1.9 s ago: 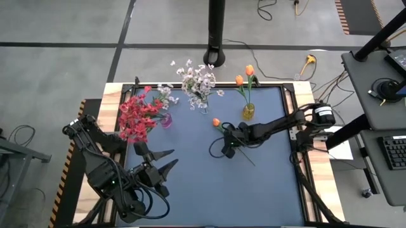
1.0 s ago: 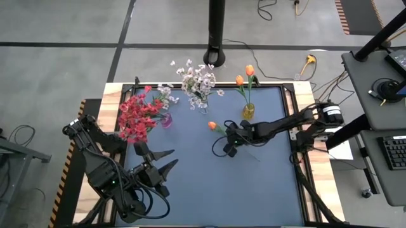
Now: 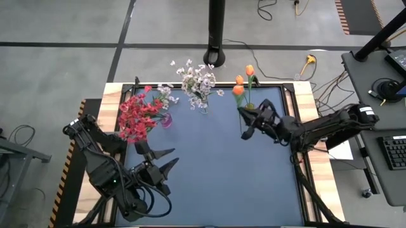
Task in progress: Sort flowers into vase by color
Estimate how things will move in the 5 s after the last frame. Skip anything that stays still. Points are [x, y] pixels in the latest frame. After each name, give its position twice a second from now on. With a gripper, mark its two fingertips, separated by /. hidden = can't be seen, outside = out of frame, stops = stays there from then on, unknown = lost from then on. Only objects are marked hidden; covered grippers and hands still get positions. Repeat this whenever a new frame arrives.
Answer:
orange tulip: [239, 105] [253, 88] [259, 82] [262, 83] [262, 81] [257, 82] [256, 82] [254, 85] [248, 92] stops
robot's left gripper: [175, 149]/[179, 157] [176, 148]/[179, 155] [176, 148]/[179, 155] [177, 146]/[180, 153] [178, 142]/[181, 149] [177, 139]/[181, 146] [177, 139]/[181, 146] [177, 140]/[181, 146] [177, 140]/[181, 146] [177, 140]/[181, 147] [181, 148]/[184, 155]
robot's right gripper: [237, 107]/[237, 107] [252, 86]/[252, 86] [258, 83]/[258, 83] [260, 82]/[260, 82] [260, 80]/[260, 80] [255, 82]/[255, 82] [254, 82]/[254, 82] [253, 83]/[254, 83] [249, 87]/[254, 84] [250, 92]/[257, 88] [237, 104]/[243, 98]

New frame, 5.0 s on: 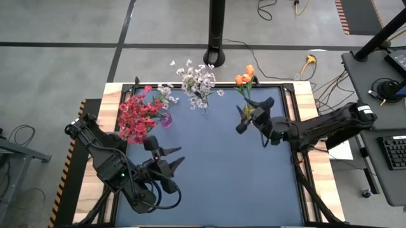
robot's left gripper: [181, 148]/[184, 155] [184, 166]/[186, 174] [162, 195]/[163, 202] [156, 185]/[157, 189] [151, 162]/[151, 162] [149, 149]/[149, 149] [150, 149]/[150, 149] [143, 140]/[143, 140] [142, 138]/[142, 138] [148, 137]/[148, 137] [148, 132]/[148, 132]
robot's right gripper: [237, 104]/[243, 98] [237, 118]/[243, 110] [240, 126]/[244, 117] [239, 127]/[244, 118] [240, 127]/[244, 118] [240, 126]/[245, 117] stops

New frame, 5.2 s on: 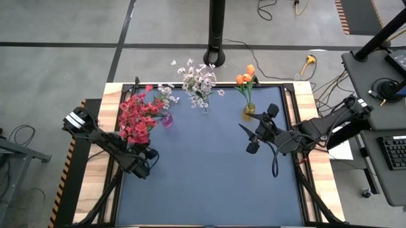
robot's left gripper: [149, 132]/[149, 132] [148, 127]/[148, 127] [145, 124]/[145, 124] [142, 122]/[144, 123] [141, 122]/[145, 123] [139, 121]/[144, 122] stops

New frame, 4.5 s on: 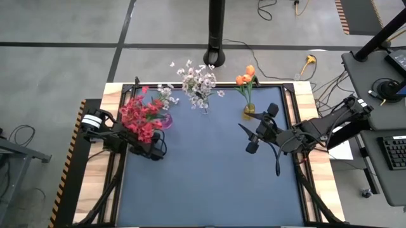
robot's left gripper: [139, 122]/[143, 123] [138, 122]/[143, 124] [137, 125]/[141, 127] [137, 128]/[141, 130] [137, 133]/[141, 135] [136, 137]/[140, 140] [138, 164]/[142, 168] [147, 165]/[151, 170] [155, 154]/[161, 159] [156, 135]/[166, 141] [156, 128]/[166, 134]
robot's right gripper: [239, 123]/[244, 114] [239, 123]/[244, 114] [239, 123]/[244, 114] [239, 123]/[244, 114] [239, 123]/[244, 114] [239, 123]/[244, 114] [234, 132]/[238, 123] [225, 139]/[228, 129] stops

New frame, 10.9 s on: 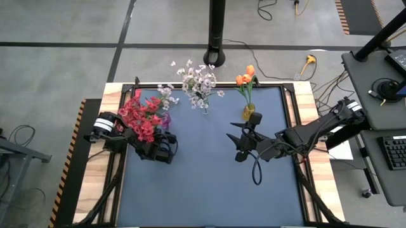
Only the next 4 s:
bunch of red flowers: [141, 117] [141, 117] [141, 117] [142, 118] [142, 118] [143, 118] [146, 120] [152, 122] [156, 123]
purple glass vase: [164, 120] [164, 120] [165, 120] [165, 120] [165, 120] [166, 121] [168, 121] [172, 123] [177, 124]
robot's left gripper: [160, 120]/[168, 122] [160, 120]/[168, 122] [160, 120]/[167, 122] [161, 120]/[167, 122] [162, 121]/[168, 123] [163, 122]/[169, 124] [165, 122]/[172, 124] [169, 124]/[175, 126] [173, 124]/[179, 127]

